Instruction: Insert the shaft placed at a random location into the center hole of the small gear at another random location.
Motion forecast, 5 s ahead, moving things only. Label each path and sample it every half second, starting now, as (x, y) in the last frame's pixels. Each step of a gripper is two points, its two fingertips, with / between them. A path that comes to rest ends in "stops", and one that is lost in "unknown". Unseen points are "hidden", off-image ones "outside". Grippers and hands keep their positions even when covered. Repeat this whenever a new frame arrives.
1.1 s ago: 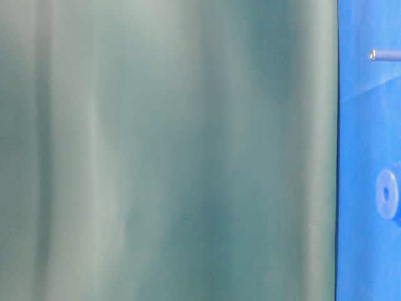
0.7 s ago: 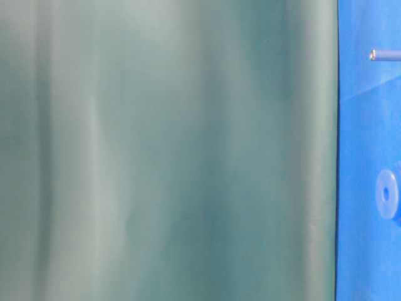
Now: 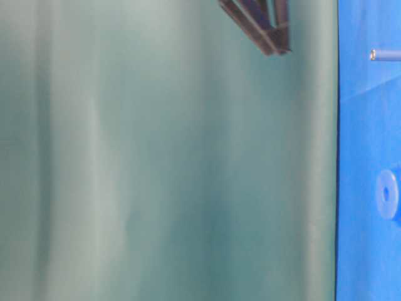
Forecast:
light blue cylindrical shaft: (399, 55) (399, 55) (399, 55) (383, 56) (367, 60) (351, 79) (335, 97) (327, 170) (336, 195) (354, 197) (348, 197)
black robot gripper: (284, 52)/(271, 53) (368, 67)/(343, 62) (390, 66)/(366, 64) (370, 66)/(357, 64) (351, 69)/(346, 68) (335, 88)/(331, 87) (318, 107)/(315, 105) (312, 182)/(309, 178) (321, 207)/(319, 203) (339, 211)/(336, 207) (332, 210)/(330, 206)

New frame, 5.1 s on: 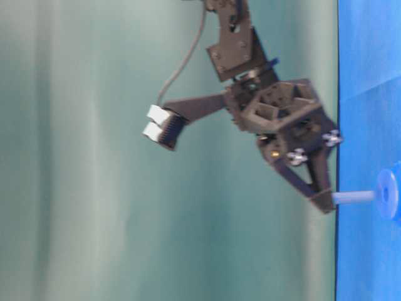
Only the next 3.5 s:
light blue cylindrical shaft: (346, 198) (351, 197) (355, 196) (360, 196) (367, 195) (373, 195) (380, 194) hidden
black robot gripper: (330, 210)/(327, 206) (334, 210)/(331, 206) (338, 210)/(336, 206) (343, 211)/(340, 206) (350, 210)/(347, 205) (357, 209)/(354, 204) (364, 208)/(361, 203) (377, 207)/(374, 202)

